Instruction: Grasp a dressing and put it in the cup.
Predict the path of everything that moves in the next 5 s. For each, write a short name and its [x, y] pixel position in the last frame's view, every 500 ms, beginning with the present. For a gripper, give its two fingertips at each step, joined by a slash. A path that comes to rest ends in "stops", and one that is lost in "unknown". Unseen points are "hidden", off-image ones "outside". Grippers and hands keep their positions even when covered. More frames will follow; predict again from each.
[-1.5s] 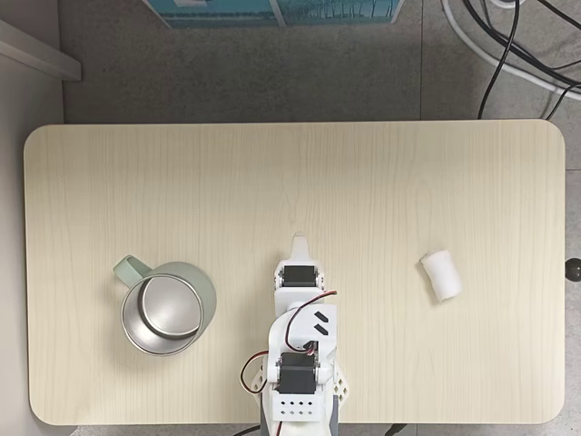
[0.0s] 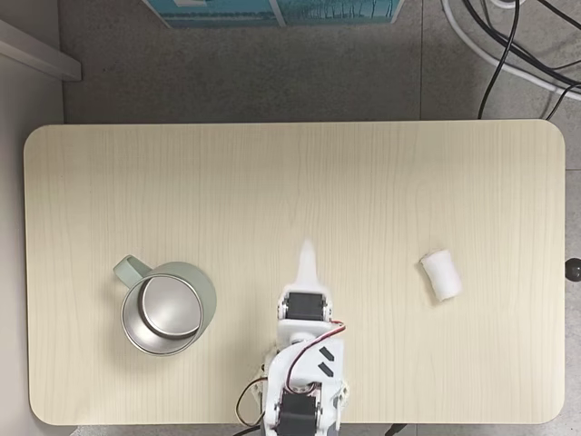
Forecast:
white gauze roll: [441, 275] [441, 275] [441, 275] [442, 275] [446, 274] [438, 275] [409, 263] [270, 264] [167, 305] [161, 313] [164, 311]
white robot gripper: [308, 240]/[308, 245] [406, 240]/[378, 273] [474, 247]/[432, 287] [472, 254]/[431, 289] [467, 257]/[434, 287] [454, 265]/[431, 286] [418, 256]/[405, 273] [274, 257]/[276, 276] [159, 300]/[177, 314] [151, 309]/[172, 319] [134, 318]/[169, 329]

